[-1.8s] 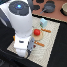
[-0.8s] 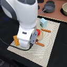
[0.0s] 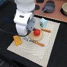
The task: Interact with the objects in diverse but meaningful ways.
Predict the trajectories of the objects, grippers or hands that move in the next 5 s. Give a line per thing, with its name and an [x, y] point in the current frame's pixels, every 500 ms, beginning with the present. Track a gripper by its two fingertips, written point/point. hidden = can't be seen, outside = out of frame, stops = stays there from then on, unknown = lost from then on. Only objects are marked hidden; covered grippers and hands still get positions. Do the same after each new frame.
brown sausage: [30, 28] [26, 27] [22, 26] [18, 28] [17, 28] [17, 28] stops
gripper: [27, 28]/[28, 27] [23, 25]/[24, 24] [19, 26]/[20, 24] [16, 27]/[17, 26] [15, 27]/[16, 26] [17, 25]/[21, 20] [17, 19]/[23, 14] [18, 19]/[23, 14] [18, 21]/[23, 16] [17, 23]/[22, 18] [18, 25]/[22, 19]

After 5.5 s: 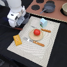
gray two-handled pot: [23, 18] [23, 18] [23, 15] [25, 9] [29, 4] [33, 2] [36, 1] [36, 2] [36, 3] [35, 3] [35, 4]
gripper: [18, 25]/[21, 22] [20, 23]/[20, 23] [19, 20]/[19, 20] [20, 13]/[20, 12] [25, 7]/[25, 7] [29, 4]/[29, 4] [31, 3]/[32, 3] [32, 5]/[32, 5] [31, 6]/[31, 6] stops

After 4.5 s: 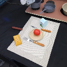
gray two-handled pot: [35, 3] [35, 4] [35, 5] stops
gripper: [31, 6]/[31, 6] [31, 6]/[31, 6] [30, 7]/[32, 6] outside outside outside [21, 2]/outside [16, 9]/[24, 5] [14, 18]/[21, 13] [16, 23]/[20, 18] [16, 29]/[20, 23]

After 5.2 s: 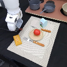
brown sausage: [17, 28] [17, 28] [18, 27] [18, 25] [18, 15] [20, 4] [24, 0] hidden hidden hidden hidden
gripper: [16, 30]/[19, 24] [17, 30]/[20, 25] [19, 29]/[19, 27] [19, 26]/[20, 25] [20, 15]/[20, 14] [22, 3]/[22, 2] outside outside outside outside outside

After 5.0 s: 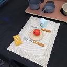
gripper: outside outside outside outside outside outside [38, 1]/outside [38, 7]/[40, 1] [38, 15]/[41, 8] [38, 23]/[42, 16] [37, 29]/[41, 22]

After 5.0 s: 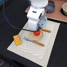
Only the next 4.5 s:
red tomato: [37, 32] [37, 32] [37, 32] [38, 32] [40, 31] [41, 28] [42, 19] [42, 11] [46, 4] [48, 0]
gripper: [37, 29]/[41, 22] [35, 33]/[39, 26] [34, 35]/[38, 29] [35, 35]/[38, 30] [36, 34]/[38, 31] [40, 30]/[43, 26] [40, 20]/[43, 16] [39, 12]/[42, 8] [44, 5]/[46, 1] outside

